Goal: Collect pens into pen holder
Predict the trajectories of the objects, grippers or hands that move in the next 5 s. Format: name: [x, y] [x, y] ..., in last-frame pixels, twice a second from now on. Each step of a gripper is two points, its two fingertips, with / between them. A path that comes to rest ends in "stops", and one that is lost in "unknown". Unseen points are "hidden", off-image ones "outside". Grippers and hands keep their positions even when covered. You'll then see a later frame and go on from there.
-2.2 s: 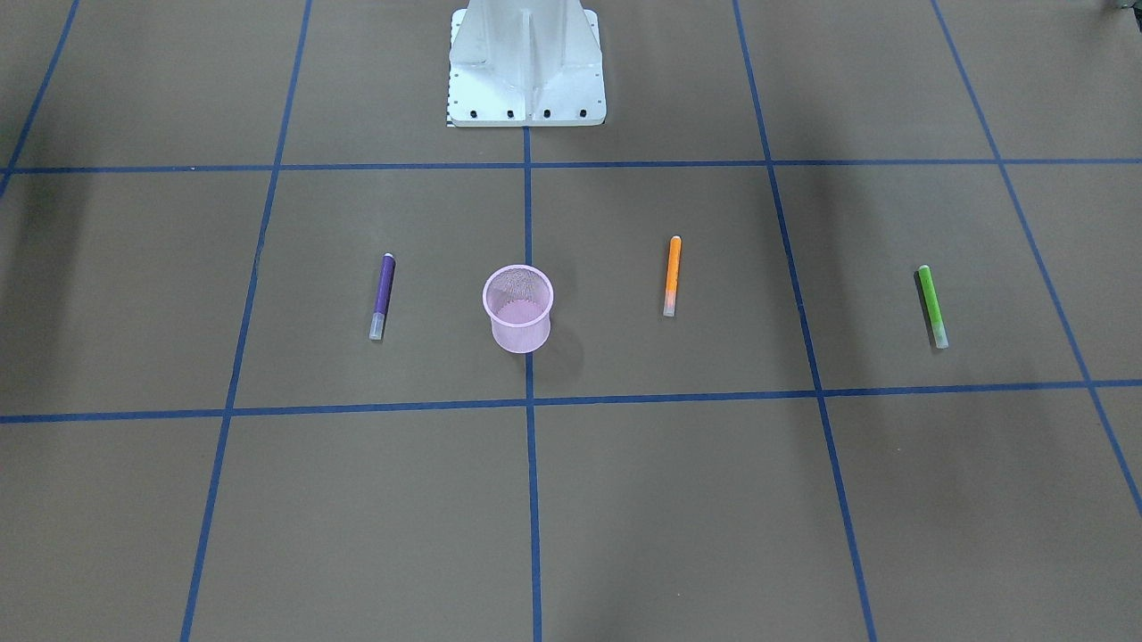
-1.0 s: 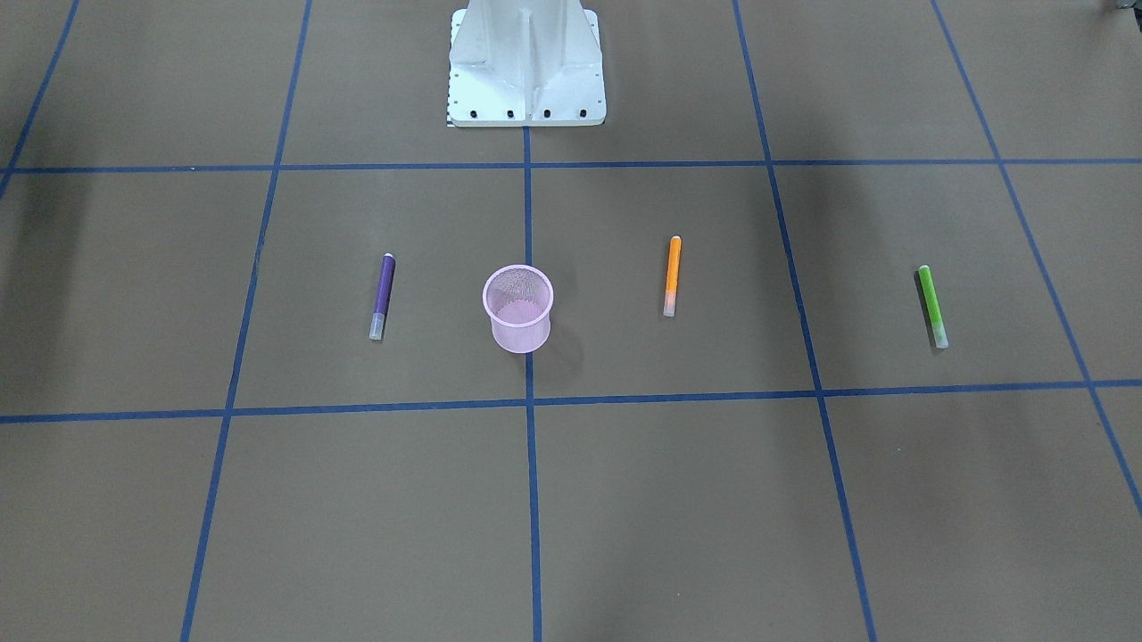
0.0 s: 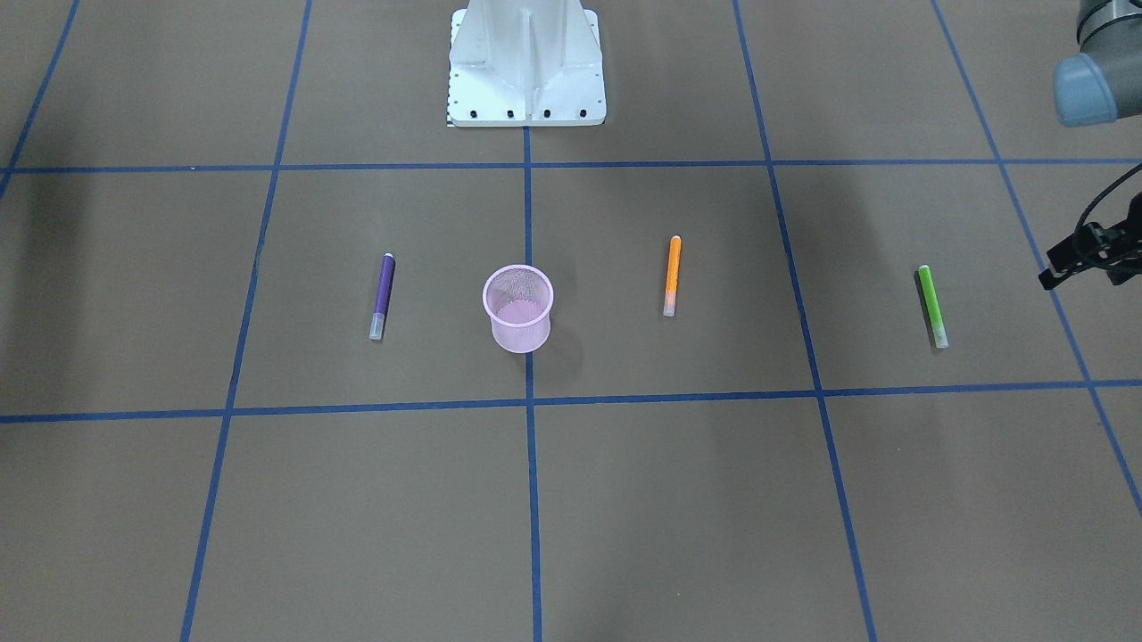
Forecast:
robot's left gripper: [1108, 281]/[1044, 284] [1033, 294]/[972, 299] [992, 310]/[935, 315] [972, 315]/[920, 318] [960, 325]/[920, 327] [954, 327]/[924, 328] [948, 325]/[921, 327] [942, 325]/[921, 326] [934, 324]/[924, 325] [929, 321]/[919, 321] [925, 330]/[913, 331]

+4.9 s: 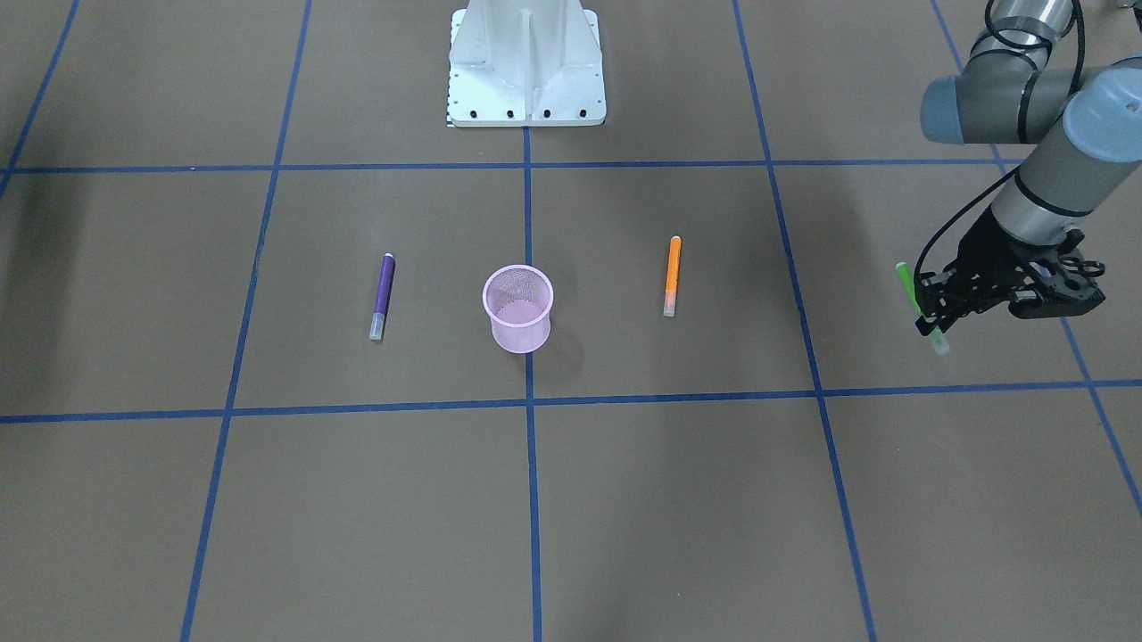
green pen: [923, 309] [887, 311] [851, 314] [814, 317] [800, 319] [771, 319] [758, 320] [758, 320] [758, 321] [732, 324] [693, 326]
robot's left gripper: [931, 330]/[920, 330] [897, 333]/[884, 335] [865, 341]/[852, 343] [830, 343]/[816, 346] [818, 344]/[804, 346] [780, 343]/[766, 345] [776, 343]/[762, 345] [777, 343]/[762, 346] [777, 344]/[762, 346] [762, 348]/[748, 351] [710, 351]/[696, 353]

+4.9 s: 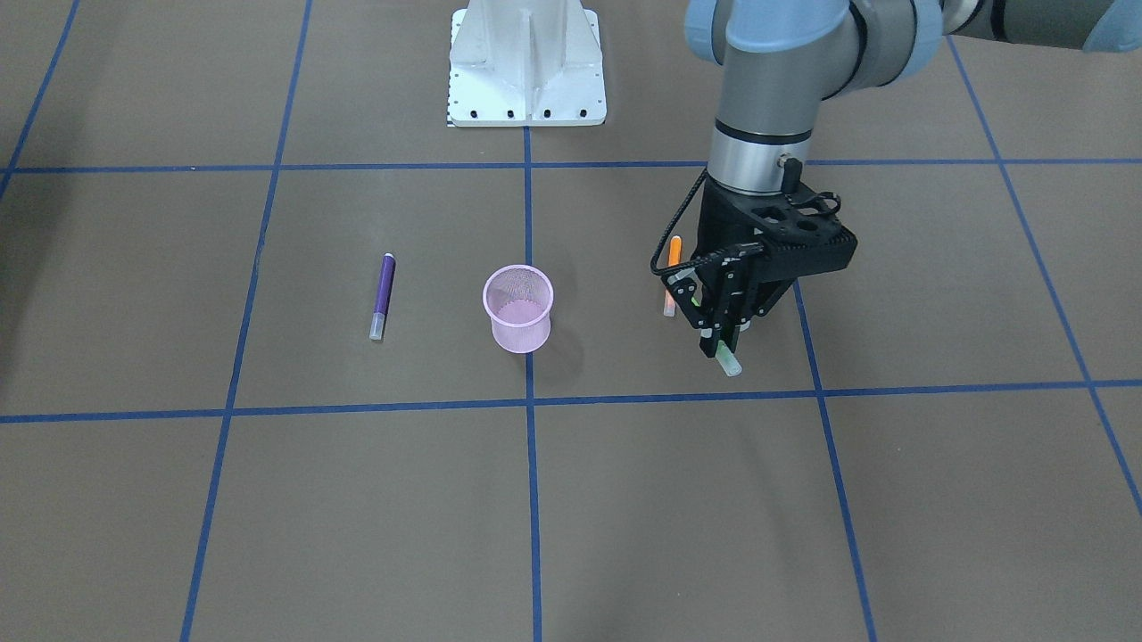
green pen: [708, 326] [638, 323] [560, 321] [539, 319] [531, 316] [527, 313] stops
robot's left gripper: [724, 351]/[710, 353] [654, 340]/[640, 342] [565, 332]/[551, 334] [550, 343]/[537, 346] [543, 335]/[530, 337] [535, 326]/[521, 328] [530, 320]/[516, 322] [530, 319]/[515, 321] [556, 298]/[485, 305] [567, 293]/[489, 294] [618, 304]/[546, 297]

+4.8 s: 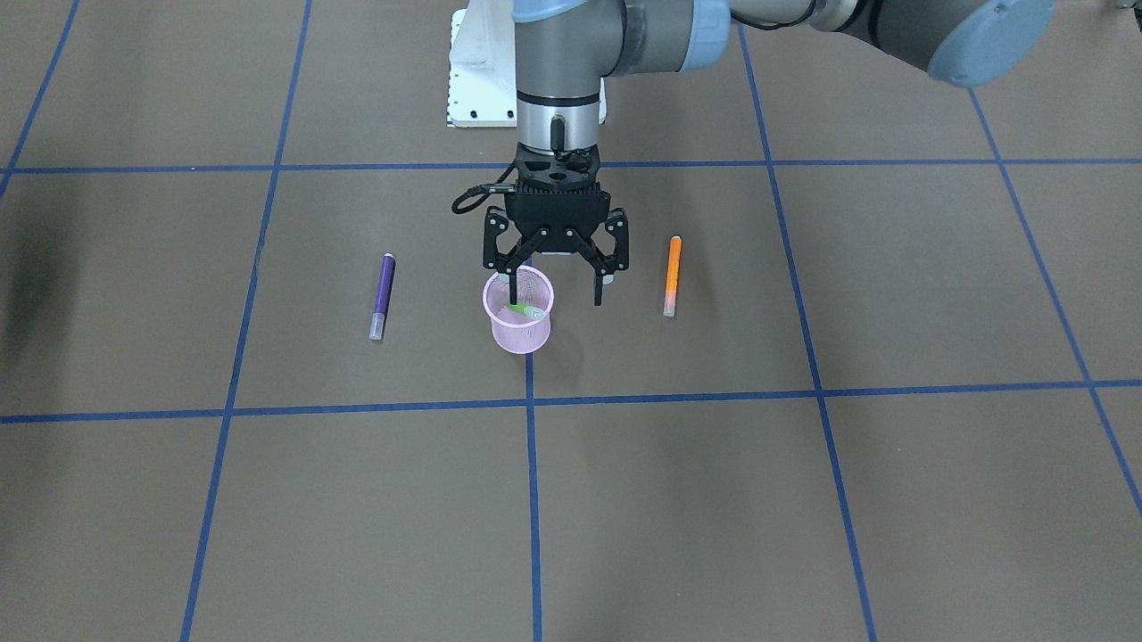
orange pen: [673, 276] [673, 276] [673, 276] [673, 276] hidden hidden [673, 276] [673, 276] [679, 270] [687, 263] [694, 255]
yellow pen: hidden hidden hidden [53, 357] [122, 363] [164, 369] [190, 373] [213, 373] [240, 370] [269, 368] [297, 366]
robot's left gripper: [593, 302]/[516, 300] [650, 309]/[581, 298] [698, 314]/[634, 299] [707, 309]/[646, 296] [698, 323]/[640, 312] [689, 312]/[634, 301] [691, 306]/[642, 297] [686, 303]/[651, 297] [673, 302]/[663, 300] [671, 281]/[661, 279] [692, 275]/[680, 273]
robot's right gripper: outside outside outside [62, 389]/[46, 393] [132, 390]/[116, 394] [166, 393]/[149, 398] [188, 395]/[171, 400] [213, 394]/[196, 399] [225, 391]/[208, 396] [234, 389]/[217, 395] [292, 386]/[276, 391]

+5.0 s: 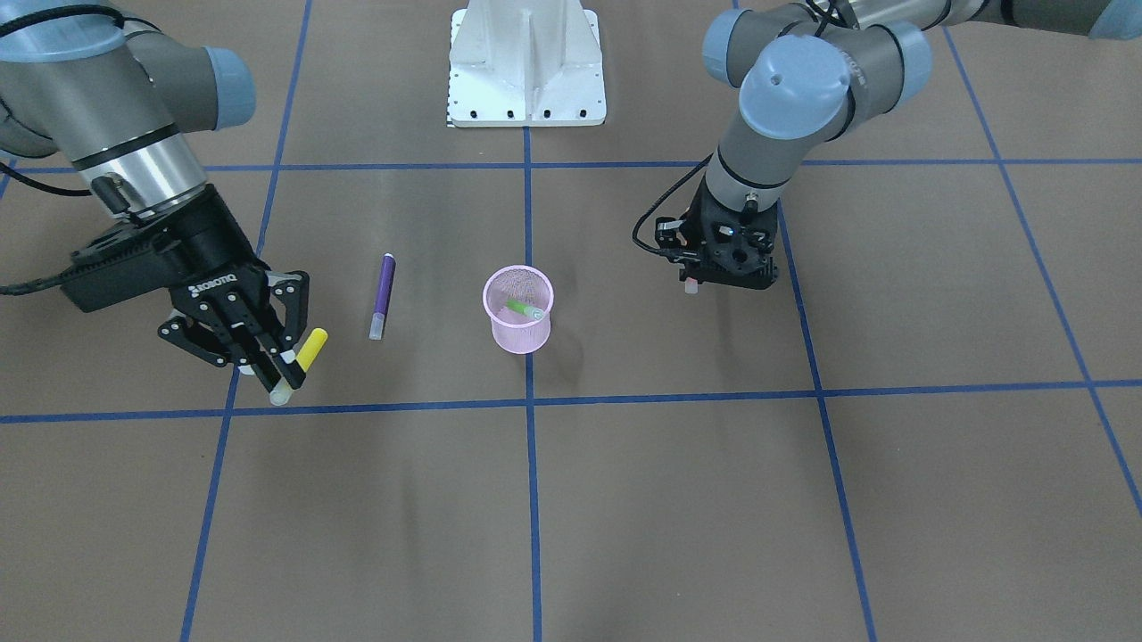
orange pen: [694, 255] [727, 273] [741, 284] [748, 291] [753, 294] [747, 300] [729, 300] [689, 296] [633, 277] [568, 251] [542, 253]
yellow pen: [298, 366] [413, 343] [465, 315] [494, 301] [509, 296] [518, 306] stops
robot's left gripper: [695, 277]/[683, 275] [735, 302]/[722, 301] [751, 314]/[738, 313] [757, 320]/[744, 319] [762, 323]/[749, 322] [754, 328]/[741, 326] [735, 330]/[721, 326] [690, 323]/[675, 316] [598, 294]/[584, 287] [553, 269]/[540, 262] [531, 277]/[518, 270]
robot's right gripper: [299, 385]/[282, 391] [421, 354]/[405, 360] [476, 324]/[460, 329] [515, 308]/[501, 313] [520, 306]/[506, 310] [544, 285]/[487, 303] [531, 279]/[460, 311] [428, 312]/[358, 348] [412, 322]/[346, 356] [407, 332]/[341, 362] [400, 323]/[336, 347]

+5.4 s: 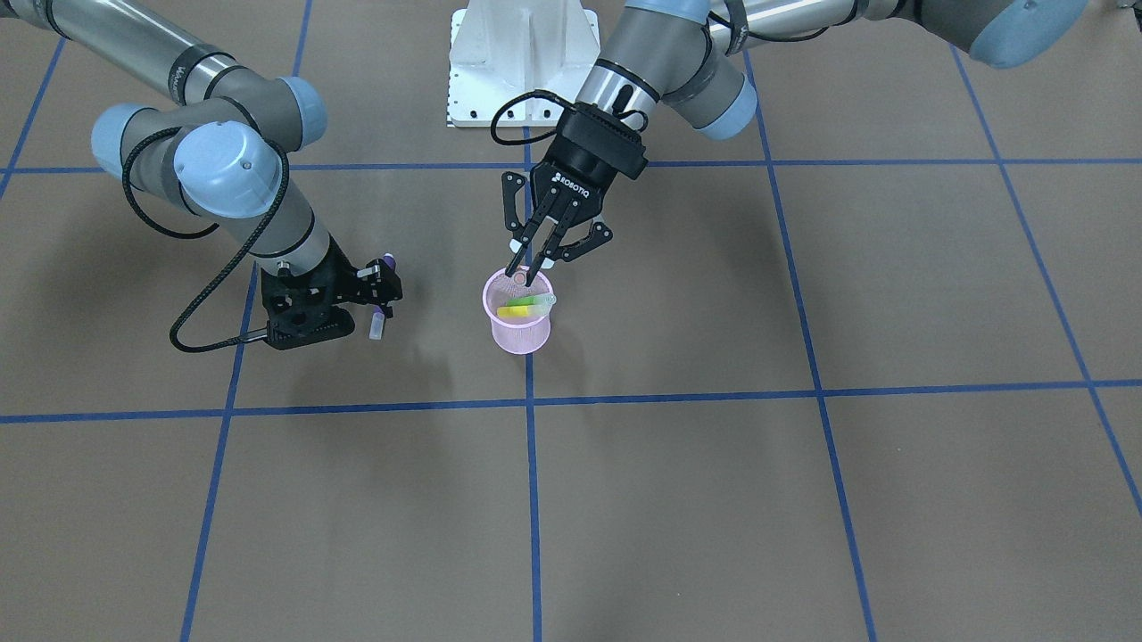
orange pen: [530, 262] [526, 278] [522, 292] [512, 289] [507, 295] [502, 301] stops
robot's left gripper: [521, 284]/[509, 277] [515, 304]/[503, 298] [518, 315]/[506, 309] [507, 301]/[495, 295] [502, 296]/[482, 285] [523, 296]/[460, 263] [541, 311]/[473, 277] [573, 334]/[504, 301] [586, 337]/[517, 305] [591, 339]/[523, 307] [598, 341]/[530, 310]
robot's right gripper: [389, 314]/[325, 329] [389, 310]/[324, 322] [391, 308]/[327, 319] [393, 307]/[329, 317] [395, 305]/[332, 314] [398, 306]/[335, 315] [402, 313]/[348, 316] [395, 316]/[355, 318] [399, 317]/[361, 319] stops

